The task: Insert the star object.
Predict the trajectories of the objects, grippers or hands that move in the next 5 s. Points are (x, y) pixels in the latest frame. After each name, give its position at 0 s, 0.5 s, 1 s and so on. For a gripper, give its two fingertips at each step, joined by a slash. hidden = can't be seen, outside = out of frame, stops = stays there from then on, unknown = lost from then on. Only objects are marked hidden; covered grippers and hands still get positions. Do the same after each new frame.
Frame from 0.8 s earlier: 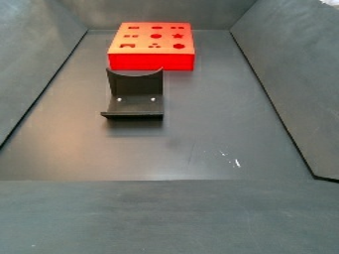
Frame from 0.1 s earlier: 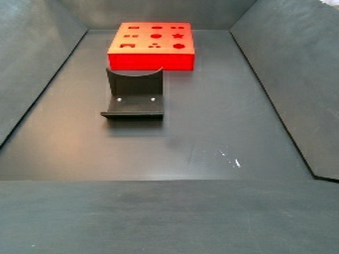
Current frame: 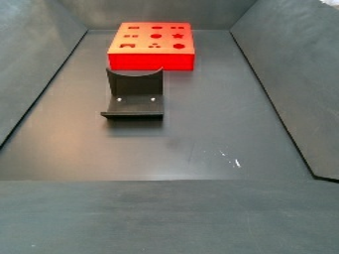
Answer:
red star peg: hidden hidden (176, 0) (177, 4) (179, 10) (180, 17) (178, 18) (178, 18) (178, 22) (179, 27) (179, 33)
robot gripper: outside outside outside outside (173, 2)/(186, 4) (174, 9)/(188, 10) (172, 10)/(185, 12) (172, 11)/(185, 12) (172, 15)/(186, 16) (173, 20)/(186, 22) (173, 25)/(187, 27)

